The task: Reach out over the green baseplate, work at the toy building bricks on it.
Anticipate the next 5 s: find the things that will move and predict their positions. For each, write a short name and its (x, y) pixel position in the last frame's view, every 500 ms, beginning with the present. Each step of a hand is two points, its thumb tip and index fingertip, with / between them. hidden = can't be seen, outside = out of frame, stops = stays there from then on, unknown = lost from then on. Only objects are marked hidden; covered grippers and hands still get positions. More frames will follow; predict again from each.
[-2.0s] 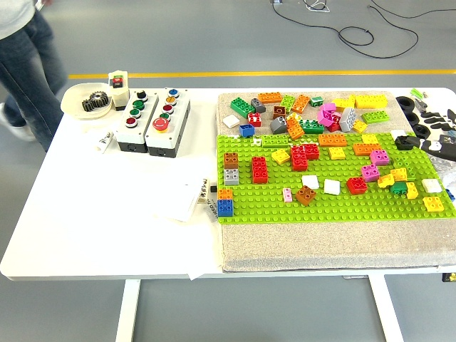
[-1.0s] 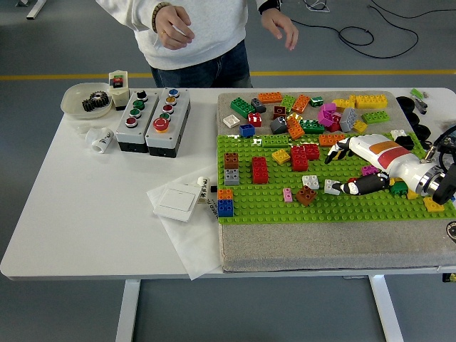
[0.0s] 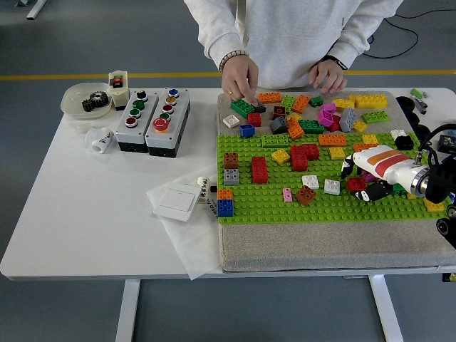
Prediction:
red square brick: (357, 185) (356, 185) (356, 185) (356, 185) (354, 185) (353, 185) (354, 185) (345, 198) (339, 213) (341, 211) (341, 206)
white and black robot hand: (351, 193)/(342, 179) (358, 191)/(343, 170) (358, 194)/(346, 175) (357, 193)/(346, 178) (354, 190)/(346, 180) (351, 187)/(346, 180) (352, 189)/(346, 182) (344, 203)/(339, 194) (338, 218)/(333, 209) (339, 215)/(334, 207) (340, 209)/(335, 201)
human hand on the left: (254, 95)/(256, 105) (195, 71)/(195, 78) (184, 86)/(171, 86) (187, 91)/(171, 88) stops
human hand on the right: (311, 83)/(315, 87) (309, 88)/(317, 93) (366, 98)/(378, 116) (357, 112)/(373, 133) stops

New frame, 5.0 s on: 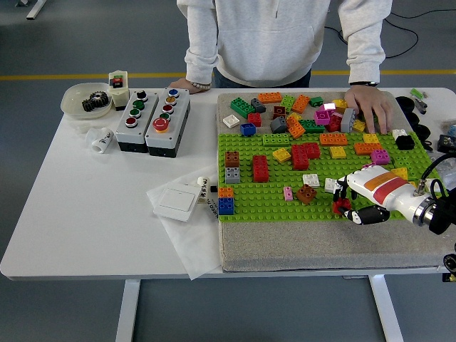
red square brick: (341, 206) (341, 208) (339, 216) (339, 228) (341, 227) (341, 227) (341, 227) (340, 227) (339, 226) (340, 223) (340, 219)
white and black robot hand: (340, 209)/(335, 201) (340, 212)/(334, 204) (338, 214)/(336, 211) (338, 213)/(333, 209) (338, 200)/(329, 188) (341, 238)/(322, 203) (345, 243)/(322, 204) (346, 233)/(336, 219) (345, 231)/(335, 218) (348, 227)/(335, 216) (349, 220)/(335, 212)
human hand on the right: (357, 114)/(372, 133) (357, 114)/(372, 133) (357, 115)/(372, 135) (357, 114)/(372, 134) (357, 114)/(372, 134) (357, 114)/(372, 134) (357, 114)/(372, 134) (357, 114)/(372, 134) (355, 114)/(370, 134) (332, 125)/(352, 146) (297, 158)/(313, 182)

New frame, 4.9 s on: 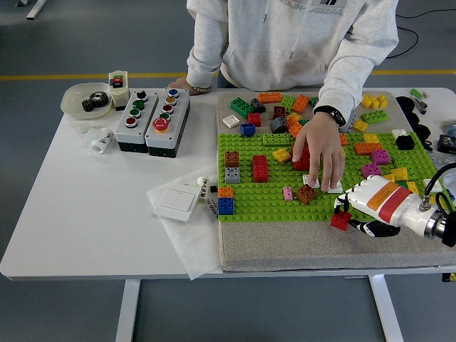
red square brick: (341, 220) (339, 213) (336, 211) (337, 211) (337, 211) (337, 211) (337, 212) (337, 212) hidden (337, 212) (338, 213)
brown square brick: (306, 194) (303, 187) stops
white and black robot hand: (349, 222)/(335, 213) (348, 214)/(334, 206) (345, 212)/(331, 204) (346, 219)/(325, 195) (346, 211)/(328, 173) (329, 200)/(323, 176) (312, 200)/(313, 186) (307, 221)/(306, 204) (314, 241)/(310, 222) (322, 246)/(317, 226) (326, 249)/(322, 228)
human hand on the right: (294, 161)/(311, 187) (310, 145)/(322, 165) (324, 128)/(338, 145) (324, 123)/(337, 146) stops

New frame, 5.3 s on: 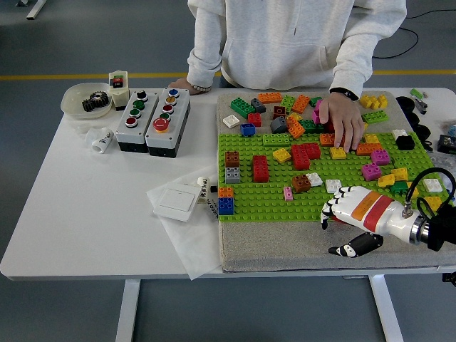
white and black robot hand: (328, 250)/(324, 229) (326, 241)/(324, 220) (331, 229)/(334, 209) (327, 237)/(332, 224) (325, 245)/(329, 234) (327, 247)/(332, 237) (329, 245)/(335, 236) (330, 243)/(336, 234) (330, 243)/(336, 233) (328, 241)/(335, 231) (328, 238)/(333, 228)

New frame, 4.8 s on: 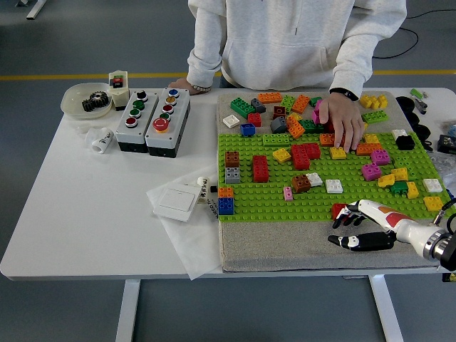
white and black robot hand: (328, 238)/(333, 228) (328, 239)/(333, 228) (323, 229)/(329, 217) (327, 226)/(334, 212) (327, 226)/(334, 212) (324, 226)/(331, 213) (323, 228)/(331, 214) (323, 225)/(329, 212) (337, 184)/(341, 170) (371, 127)/(369, 112) (402, 122)/(392, 101)

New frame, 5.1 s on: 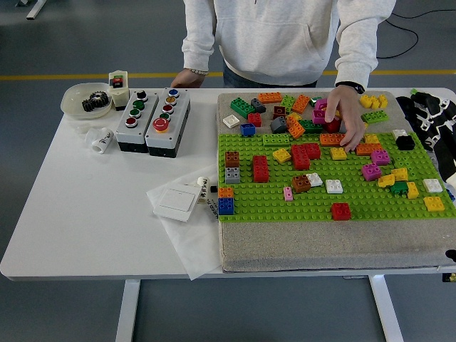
brown square brick: (301, 184) (301, 184) (306, 182) (337, 181) (350, 190) stops
white square brick: (333, 186) (333, 186) (333, 186) (327, 179) (321, 170) stops
white and black robot hand: (408, 121)/(397, 99) (419, 127)/(405, 102) (427, 105)/(427, 95) (432, 105)/(431, 95) (436, 105)/(434, 95) (420, 126)/(417, 115) (372, 175)/(369, 158) (354, 190)/(351, 177) (349, 197)/(344, 182) (347, 196)/(345, 180) (346, 197)/(344, 180)
human hand on the left: (184, 87)/(172, 86) (171, 60)/(181, 69) (172, 60)/(182, 71) (171, 57)/(181, 68) (171, 58)/(181, 69) (171, 56)/(180, 67) outside outside outside outside outside
human hand on the right: (328, 121)/(341, 145) (329, 145)/(336, 157) (305, 174)/(312, 189) (335, 174)/(342, 194) (342, 153)/(354, 166) (325, 92)/(335, 100) (304, 43)/(304, 50) (299, 27)/(296, 34) (301, 33)/(298, 43) (304, 45)/(301, 59) (310, 44)/(308, 59)

